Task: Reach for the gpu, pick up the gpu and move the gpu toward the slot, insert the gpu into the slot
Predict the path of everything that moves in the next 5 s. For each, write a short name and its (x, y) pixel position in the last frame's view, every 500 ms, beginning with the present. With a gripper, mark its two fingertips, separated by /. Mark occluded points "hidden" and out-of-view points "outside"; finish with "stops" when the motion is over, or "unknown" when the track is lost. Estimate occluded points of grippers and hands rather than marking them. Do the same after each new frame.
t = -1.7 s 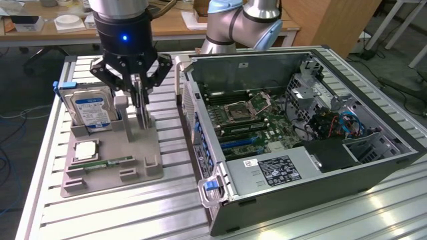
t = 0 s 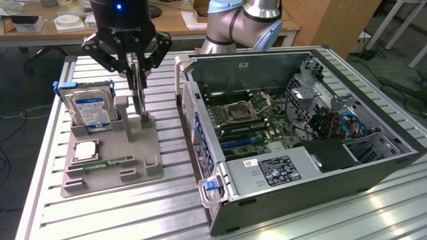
graphics card: (136, 83) (135, 79) (135, 76) (138, 76) (143, 76) (149, 75) (155, 75) (161, 75) (169, 74) (176, 74) (182, 73)
gripper: (143, 87)/(134, 89) (143, 84)/(133, 85) (143, 83)/(133, 84) (145, 82)/(135, 83) (151, 82)/(141, 83) (156, 82)/(147, 83) (161, 82)/(151, 83) (166, 82)/(157, 83) (173, 82)/(164, 83) (180, 81)/(171, 82) (186, 80)/(177, 81)

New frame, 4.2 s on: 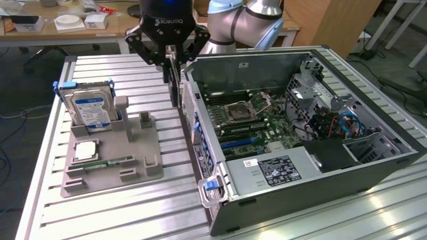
graphics card: (173, 74) (179, 73) (184, 73) (189, 73) (195, 72) (201, 72) (207, 71) (215, 71) (223, 70) (228, 70) (234, 70)
gripper: (176, 81)/(167, 82) (183, 81)/(174, 82) (188, 80)/(179, 81) (191, 80)/(183, 81) (196, 79)/(188, 80) (202, 79)/(193, 80) (209, 78)/(200, 79) (216, 78)/(207, 78) (223, 77)/(214, 78) (228, 76)/(220, 77) (233, 76)/(225, 77)

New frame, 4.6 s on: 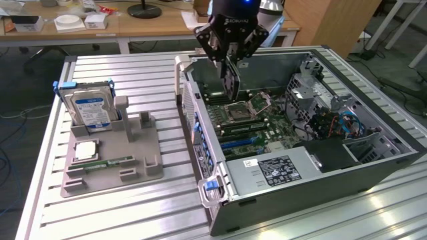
graphics card: (230, 70) (235, 69) (240, 69) (245, 68) (251, 68) (257, 67) (263, 67) (268, 66) (273, 66) (278, 65) (283, 64)
gripper: (229, 76)/(221, 77) (234, 76)/(226, 77) (239, 75)/(231, 76) (244, 75)/(236, 76) (249, 74)/(241, 75) (255, 74)/(248, 75) (261, 73)/(254, 74) (265, 73)/(258, 74) (271, 73)/(264, 73) (276, 72)/(269, 73) (282, 72)/(275, 72)

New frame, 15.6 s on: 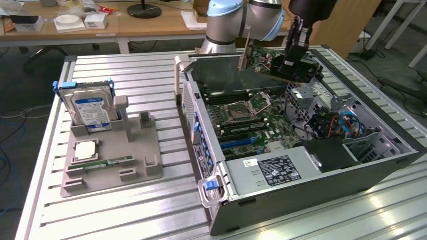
graphics card: (280, 64) (279, 64) (279, 64) (278, 65) (278, 65) (277, 65) (277, 65) (275, 67) (274, 68) stops
gripper: (284, 69)/(284, 73) (284, 69)/(284, 73) (283, 69)/(284, 74) (283, 69)/(284, 74) (282, 69)/(284, 74) (282, 69)/(284, 74) (282, 69)/(285, 74) (282, 69)/(285, 74) (279, 70)/(283, 74) (276, 71)/(279, 76) (276, 74)/(279, 79)

